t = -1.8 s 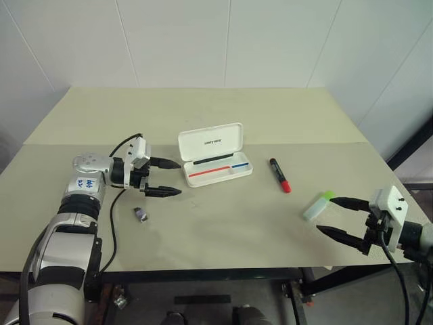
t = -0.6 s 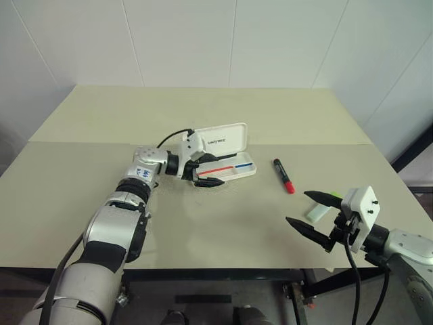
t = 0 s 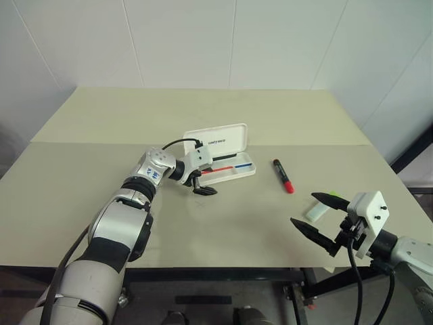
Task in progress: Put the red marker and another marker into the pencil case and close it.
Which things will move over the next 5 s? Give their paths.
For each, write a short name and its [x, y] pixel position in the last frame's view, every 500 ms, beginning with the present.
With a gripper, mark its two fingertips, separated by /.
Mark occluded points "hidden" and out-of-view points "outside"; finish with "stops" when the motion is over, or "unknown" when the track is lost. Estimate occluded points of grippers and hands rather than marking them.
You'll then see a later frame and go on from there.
white pencil case: [219, 155] [217, 155] [217, 154] [212, 150] [213, 150] [214, 179] [215, 184] [216, 187] [213, 187] stops
black marker with red cap: [283, 176] [281, 175] [281, 175] [281, 175] [281, 175] [281, 175] [281, 175] [281, 175] [277, 175] stops
highlighter with green cap: [323, 207] [319, 204] [321, 207] [321, 207] [321, 207] [319, 205] [319, 205] [319, 205] [316, 204] stops
left gripper: [212, 170]/[217, 192] [212, 169]/[218, 191] [212, 176]/[214, 181] [209, 173]/[211, 177] [202, 177]/[204, 182] [200, 206]/[201, 212] [205, 205]/[204, 224] [210, 202]/[208, 234] [203, 164]/[210, 194] [180, 168]/[185, 196] [174, 164]/[180, 191]
right gripper: [311, 194]/[290, 218] [314, 187]/[293, 211] [315, 184]/[294, 208] [312, 188]/[293, 213] [309, 182]/[296, 209] [304, 188]/[294, 216] [305, 189]/[294, 217] [305, 190]/[294, 218] [306, 173]/[288, 192] [292, 171]/[271, 181] [288, 172]/[269, 179]

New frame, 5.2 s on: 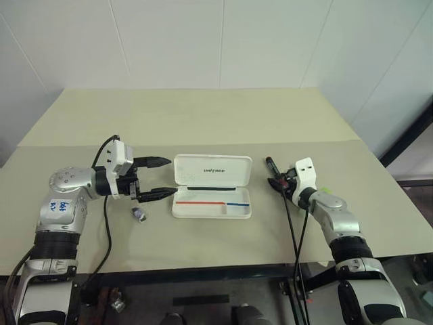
black marker with red cap: [276, 174] [277, 174] [250, 129] [217, 186] [212, 192] [210, 192] [210, 192] [210, 192] [210, 192] [211, 192] [214, 193]
left gripper: [172, 162]/[178, 190] [174, 162]/[179, 190] [171, 159]/[175, 188] [162, 165]/[165, 193] [162, 167]/[165, 196] [164, 166]/[167, 196] [174, 166]/[175, 197] [187, 166]/[187, 199] [187, 167]/[185, 199] [181, 173]/[179, 205] [181, 176]/[179, 208]
right gripper: [287, 173]/[268, 179] [283, 176]/[276, 179] [259, 132]/[252, 140] [222, 182]/[220, 191] [215, 185]/[213, 200] [212, 185]/[210, 214] [238, 184]/[227, 214] [297, 176]/[273, 188] [331, 192]/[303, 193] [328, 193]/[302, 193] [329, 199]/[308, 195]

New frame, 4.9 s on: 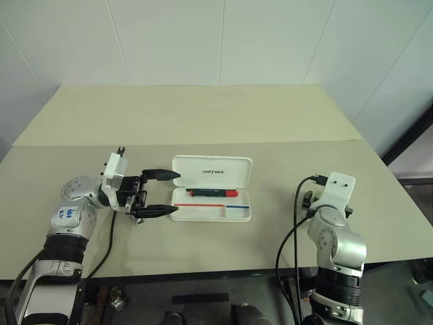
highlighter with green cap: hidden [318, 204] [265, 200] [212, 196] [198, 201] [191, 207] [194, 213] [195, 214] [197, 214] stops
left gripper: [181, 176]/[179, 208] [185, 176]/[183, 209] [180, 173]/[178, 206] [175, 171]/[174, 203] [164, 175]/[164, 206] [163, 177]/[164, 209] [163, 177]/[164, 209] [165, 176]/[167, 209] [153, 183]/[164, 210] [140, 197]/[159, 213] [126, 211]/[155, 216]
right gripper: [330, 198]/[306, 194] [323, 202]/[312, 200] [262, 194]/[255, 201] [202, 187]/[198, 202] [183, 193]/[185, 208] [180, 199]/[179, 213] [180, 196]/[182, 218] [180, 180]/[179, 211] [200, 174]/[198, 206] [223, 175]/[220, 206] [246, 176]/[242, 206]

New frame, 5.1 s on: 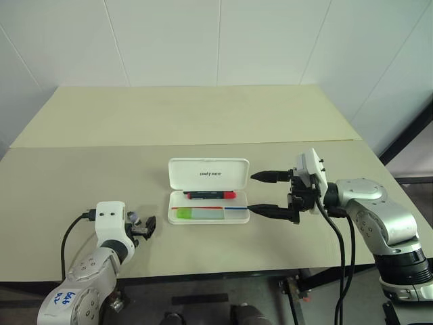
small eraser in purple sleeve: [134, 219] [132, 216] [145, 209] [180, 196] [213, 198] [236, 205] [238, 211] stops
left gripper: [123, 214]/[154, 217] [126, 213]/[140, 215] [142, 207]/[148, 210] [179, 195]/[182, 200] [212, 196]/[214, 203] [234, 200]/[236, 209] [239, 201]/[240, 214] [242, 186]/[244, 210] [213, 147]/[216, 179] [178, 130]/[186, 150] [177, 137]/[177, 139]
right gripper: [250, 177]/[247, 207] [251, 177]/[247, 207] [259, 181]/[254, 210] [275, 191]/[269, 220] [285, 195]/[276, 224] [288, 195]/[277, 222] [290, 196]/[280, 223] [292, 195]/[281, 223] [294, 193]/[283, 221] [295, 184]/[286, 213] [295, 188]/[287, 217]

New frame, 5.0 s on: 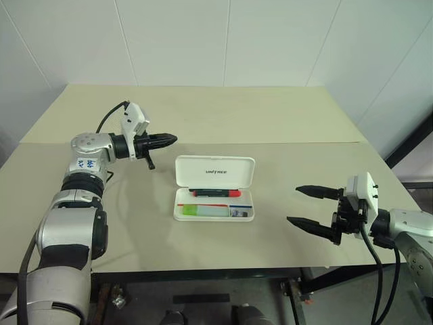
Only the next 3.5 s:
white pencil case: [214, 188] [214, 188] [214, 196] [214, 200] [214, 203] stops
left gripper: [177, 137]/[177, 139] [180, 150]/[180, 153] [184, 169]/[184, 171] [191, 179]/[190, 181] [199, 189]/[197, 192] [213, 182]/[211, 185] [203, 164]/[203, 167] [185, 163]/[185, 186]
right gripper: [295, 188]/[287, 217] [304, 176]/[300, 206] [305, 179]/[303, 210] [304, 179]/[302, 210] [304, 177]/[302, 208] [305, 176]/[302, 207] stops

